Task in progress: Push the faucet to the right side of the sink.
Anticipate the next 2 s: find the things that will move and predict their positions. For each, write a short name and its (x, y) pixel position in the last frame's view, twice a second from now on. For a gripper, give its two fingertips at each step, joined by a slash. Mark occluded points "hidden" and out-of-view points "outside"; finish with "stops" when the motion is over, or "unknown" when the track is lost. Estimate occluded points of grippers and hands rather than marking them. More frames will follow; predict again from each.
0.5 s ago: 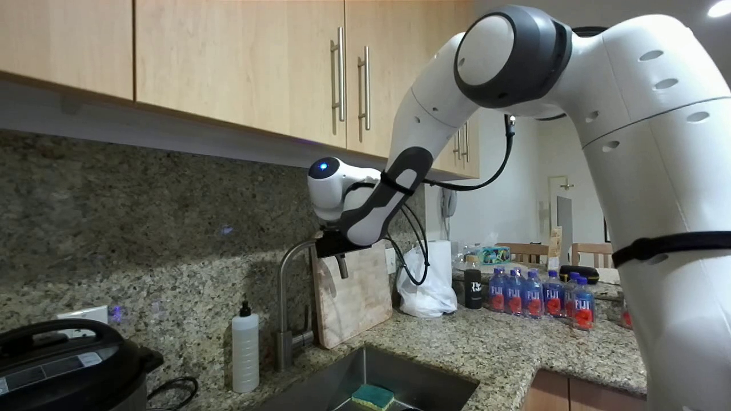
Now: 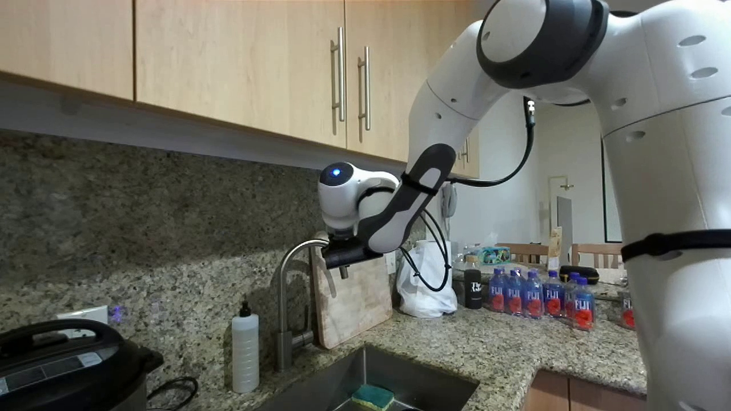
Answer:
gripper: (347, 264)/(347, 264) (348, 277)/(348, 278) (350, 279)/(350, 279) (340, 270)/(339, 271) (342, 268)/(329, 274)

